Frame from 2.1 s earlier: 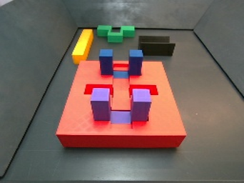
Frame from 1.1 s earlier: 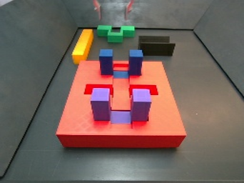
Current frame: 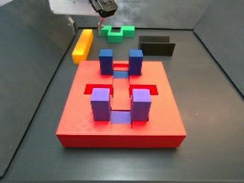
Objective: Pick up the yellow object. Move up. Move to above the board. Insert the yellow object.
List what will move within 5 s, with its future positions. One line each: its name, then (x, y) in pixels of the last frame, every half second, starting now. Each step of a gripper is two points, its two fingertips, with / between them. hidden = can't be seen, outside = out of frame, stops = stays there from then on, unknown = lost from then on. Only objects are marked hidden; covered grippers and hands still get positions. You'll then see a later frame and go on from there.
yellow bar: (83, 45) (83, 45) (83, 45) (83, 45) (83, 45) (82, 46) (80, 46) (80, 46) (79, 44) (73, 28) (64, 1)
gripper: (99, 34)/(76, 33) (98, 38)/(75, 37) (96, 39)/(74, 38) (94, 43)/(72, 42) (93, 47)/(72, 45) (89, 47)/(76, 46) (86, 47)/(76, 46) (85, 47)/(75, 46) (85, 48)/(75, 47) (82, 35)/(72, 34) outside

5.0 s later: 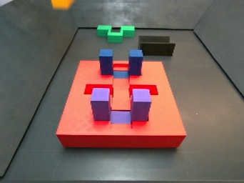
yellow bar: (64, 1) hidden hidden hidden hidden (143, 12) (141, 41) (138, 62) (128, 66) (119, 70) (120, 70)
gripper: outside outside outside outside outside (153, 0)/(130, 1) (149, 37)/(130, 37) (145, 56)/(125, 56) (132, 61)/(113, 60) (128, 66)/(110, 64) (130, 65)/(112, 64)

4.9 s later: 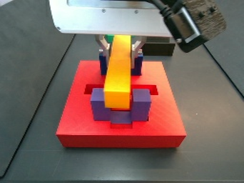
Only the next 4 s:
yellow bar: (119, 70) (121, 72) (122, 75) (126, 74) (124, 77) (124, 82) (124, 86) (122, 90) (122, 93)
gripper: (129, 65)/(111, 64) (130, 66)/(112, 66) (128, 70)/(110, 70) (133, 68)/(115, 68) (131, 71)/(113, 71) (130, 75)/(113, 75) (131, 80)/(114, 80) (129, 85)/(113, 84) (128, 89)/(112, 88)

